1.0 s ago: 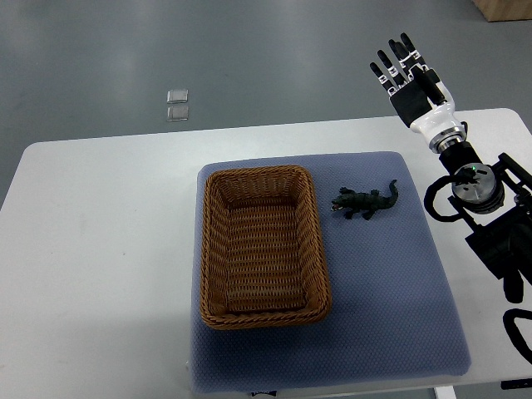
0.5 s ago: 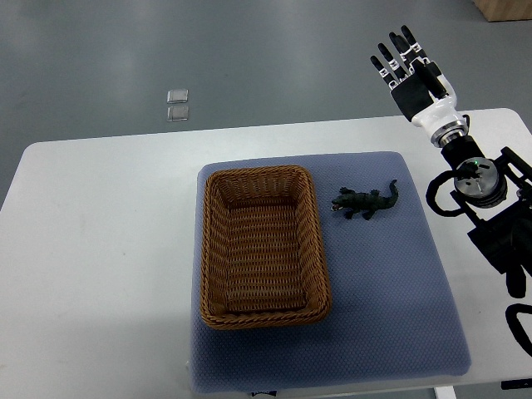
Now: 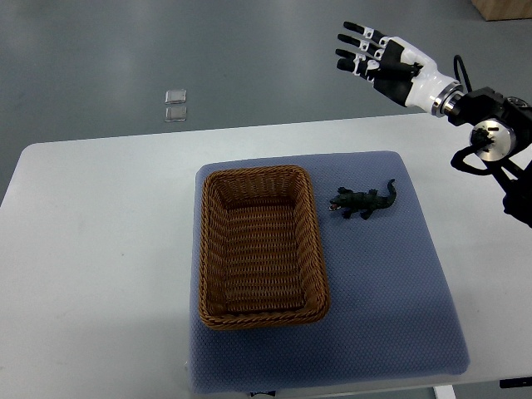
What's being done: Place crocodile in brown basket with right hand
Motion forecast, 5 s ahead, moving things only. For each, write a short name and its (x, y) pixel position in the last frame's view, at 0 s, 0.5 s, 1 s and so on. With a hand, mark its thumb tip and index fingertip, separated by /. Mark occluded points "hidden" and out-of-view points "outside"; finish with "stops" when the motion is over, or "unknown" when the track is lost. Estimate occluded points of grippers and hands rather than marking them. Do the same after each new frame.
dark green toy crocodile: (366, 200) (366, 200) (366, 200) (366, 200) (366, 200) (372, 182) (378, 165) (357, 155) (297, 168) (260, 211) (258, 225)
right robot hand: (340, 64)/(346, 25) (370, 153)/(339, 108) (381, 192)/(342, 155) (372, 216)/(341, 176) (372, 224)/(343, 190) (377, 200)/(352, 172) (383, 176)/(361, 153) (363, 164)/(341, 142) (306, 177)/(281, 154) (268, 219)/(241, 195) (267, 225)/(234, 190)

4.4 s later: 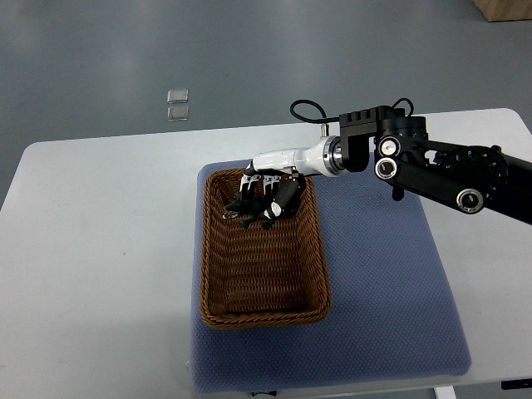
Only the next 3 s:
dark green toy crocodile: (260, 209) (258, 222) (257, 236) (256, 241) stops
right robot hand: (269, 218)/(243, 196) (267, 224)/(235, 191) (266, 230)/(227, 186) (261, 178)/(229, 119) (307, 50)/(311, 2) (432, 42)/(419, 12) (428, 66)/(414, 40)

